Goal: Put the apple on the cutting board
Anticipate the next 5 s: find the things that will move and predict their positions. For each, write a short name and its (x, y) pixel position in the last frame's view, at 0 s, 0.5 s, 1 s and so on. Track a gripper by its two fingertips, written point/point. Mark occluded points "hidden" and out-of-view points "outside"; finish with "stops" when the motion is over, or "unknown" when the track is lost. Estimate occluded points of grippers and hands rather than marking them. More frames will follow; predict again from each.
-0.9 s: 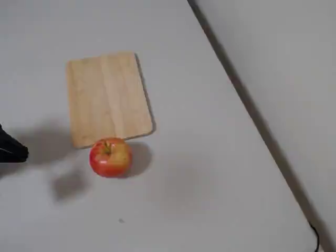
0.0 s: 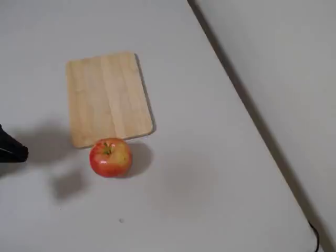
red and yellow apple: (111, 157) (111, 157) (111, 157) (111, 157) (111, 157) (111, 157) (113, 158) (115, 159) (110, 138) (104, 111) (97, 85)
black robot gripper: (28, 151)/(26, 159) (28, 150)/(27, 159) (42, 128)/(31, 156) (64, 108)/(42, 154) (106, 118)/(72, 161) (148, 129)/(102, 168) (145, 137)/(101, 169) (143, 144)/(101, 171) (136, 124)/(96, 151) (127, 97)/(91, 127) (118, 70)/(86, 102)

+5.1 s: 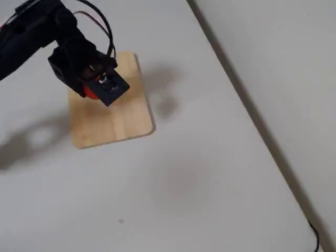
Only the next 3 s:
black robot gripper: (117, 64)/(85, 97) (118, 57)/(84, 98) (119, 49)/(84, 99) (120, 42)/(83, 99) (106, 20)/(66, 86) (78, 43)/(46, 98) (26, 135)/(24, 145)

